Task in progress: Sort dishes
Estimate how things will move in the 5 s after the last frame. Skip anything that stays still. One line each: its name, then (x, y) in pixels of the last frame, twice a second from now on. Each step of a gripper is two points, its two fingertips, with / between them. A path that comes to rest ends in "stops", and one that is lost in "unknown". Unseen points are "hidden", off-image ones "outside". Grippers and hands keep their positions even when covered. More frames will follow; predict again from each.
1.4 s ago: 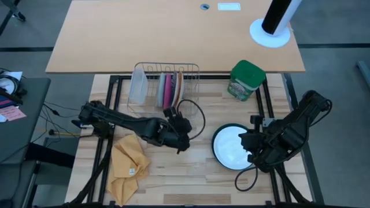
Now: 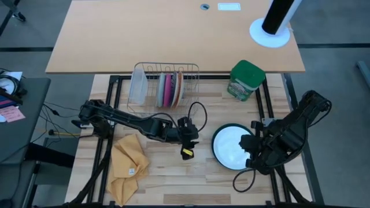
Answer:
white plate: (235, 148) (235, 148) (235, 148) (235, 148) (235, 148) (235, 148) (235, 148) (235, 148) (234, 148) (227, 147) (220, 146)
dark green plate: (235, 147) (235, 147) (235, 147) (235, 147) (235, 147) (235, 147) (235, 147) (235, 147) (234, 147) (227, 146) (220, 145)
robot's left gripper: (197, 136)/(198, 142) (201, 148)/(201, 154) (201, 150)/(201, 156) (201, 155)/(201, 161) (201, 148)/(202, 154) (204, 141)/(204, 148) (205, 141)/(205, 147) (198, 157)/(197, 163) (192, 165)/(190, 171) (190, 167)/(188, 173) (191, 160)/(189, 166)
robot's right gripper: (240, 143)/(240, 143) (243, 160)/(243, 160) (245, 164)/(245, 164) (251, 162)/(251, 162) (252, 147)/(252, 147) (250, 146)/(250, 146) (248, 146)/(248, 146) (248, 149)/(248, 149) (242, 152)/(242, 152) (228, 152)/(228, 152) (225, 159)/(225, 159)

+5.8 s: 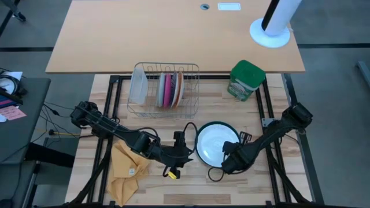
white plate: (218, 146) (218, 146) (218, 146) (218, 146) (218, 146) (216, 148) (211, 150) (204, 150) (202, 154) stops
dark green plate: (218, 144) (218, 144) (218, 144) (218, 144) (217, 145) (215, 146) (209, 149) (201, 149) (199, 153) (199, 156) (200, 156)
robot's left gripper: (193, 152)/(193, 159) (192, 151)/(192, 158) (192, 151)/(191, 157) (192, 149)/(192, 156) (194, 143)/(194, 149) (194, 143)/(194, 149) (194, 142)/(194, 148) (190, 134)/(192, 138) (181, 131)/(183, 136) (181, 135)/(182, 140) (180, 150)/(179, 156)
robot's right gripper: (239, 148)/(239, 148) (241, 147)/(241, 147) (243, 150)/(243, 150) (240, 153)/(240, 153) (240, 153)/(240, 153) (238, 151)/(238, 151) (231, 152)/(231, 152) (222, 149)/(222, 149) (217, 145)/(217, 145) stops

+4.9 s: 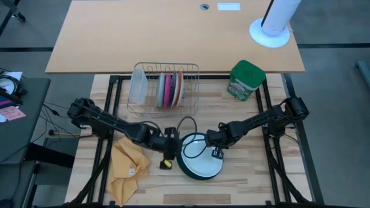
white plate: (202, 156) (203, 158) (205, 159) (204, 158) (203, 150) (201, 143) (196, 134) (178, 121) (160, 107) (151, 110) (150, 113)
robot's left gripper: (180, 147)/(179, 153) (182, 166)/(179, 171) (189, 163)/(186, 168) (191, 160)/(188, 164) (192, 161)/(191, 162) (191, 151)/(191, 152) (183, 143)/(183, 143) (162, 131)/(162, 133) (147, 123)/(147, 125) (138, 119)/(138, 120) (140, 119)/(140, 120)
robot's right gripper: (216, 144)/(216, 144) (215, 143)/(215, 143) (214, 143)/(214, 143) (214, 143)/(214, 143) (215, 143)/(215, 143) (223, 131)/(223, 131) (236, 135)/(236, 135) stops

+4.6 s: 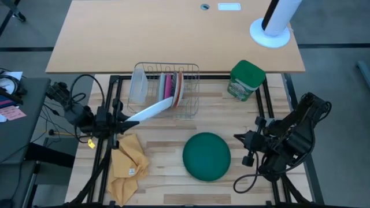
white plate: (149, 110) (150, 114) (152, 116) (154, 116) (155, 119) (156, 123) (157, 126) (161, 135) (166, 144) (169, 154) (170, 154)
robot's left gripper: (139, 120)/(139, 120) (140, 121)/(140, 121) (140, 127)/(140, 127) (143, 128)/(143, 128) (142, 129)/(142, 129) (140, 135)/(140, 136) (140, 136)/(140, 137) (139, 143)/(139, 144) (146, 155)/(146, 156) (150, 167)/(150, 167) (151, 165)/(151, 165)
robot's right gripper: (234, 135)/(234, 135) (234, 135)/(234, 135) (233, 134)/(233, 134) (231, 129)/(231, 129) (230, 128)/(230, 128) (230, 129)/(230, 129) (228, 130)/(228, 130) (219, 152)/(219, 149) (211, 148)/(212, 141) (215, 160)/(216, 146) (212, 161)/(212, 146)

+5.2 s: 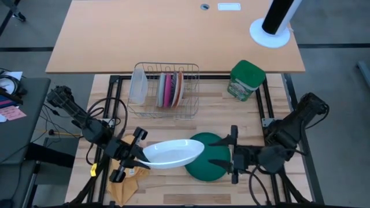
white plate: (171, 154) (171, 154) (171, 154) (172, 156) (172, 158) (173, 160) (178, 163) (183, 160) (194, 152) (202, 143) (201, 144)
robot's left gripper: (150, 166)/(150, 166) (151, 166)/(151, 166) (151, 166)/(151, 167) (151, 168)/(151, 169) (151, 169)/(151, 169) (150, 169)/(149, 169) (157, 172)/(157, 172) (162, 158)/(160, 165) (156, 145)/(153, 154) stops
robot's right gripper: (209, 161)/(209, 145) (202, 165)/(201, 150) (207, 166)/(206, 151) (205, 162)/(204, 147) (202, 167)/(200, 151) (199, 170)/(196, 155) (199, 172)/(197, 165) (200, 170)/(200, 168) (209, 163)/(209, 162) (214, 153)/(214, 152) (217, 152)/(217, 151)

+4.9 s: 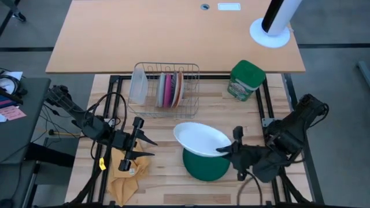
white plate: (203, 139) (195, 162) (183, 170) (186, 170) (198, 155) (209, 139) (205, 149) (199, 157) (197, 157) (197, 156) (195, 153)
robot's left gripper: (158, 145)/(155, 154) (158, 145)/(155, 154) (158, 145)/(156, 154) (158, 145)/(155, 154) (158, 145)/(155, 154) (164, 146)/(162, 155) (172, 149)/(169, 160) (176, 155)/(173, 166) (177, 159)/(175, 166) (177, 162)/(176, 163) (177, 161)/(176, 163)
robot's right gripper: (216, 152)/(216, 150) (214, 163)/(213, 163) (202, 171)/(201, 171) (204, 172)/(204, 172) (225, 167)/(225, 166) (227, 143)/(228, 142) (219, 163)/(218, 162) (214, 167)/(213, 165) (213, 166)/(213, 164) (213, 165)/(213, 164) (213, 164)/(212, 161)

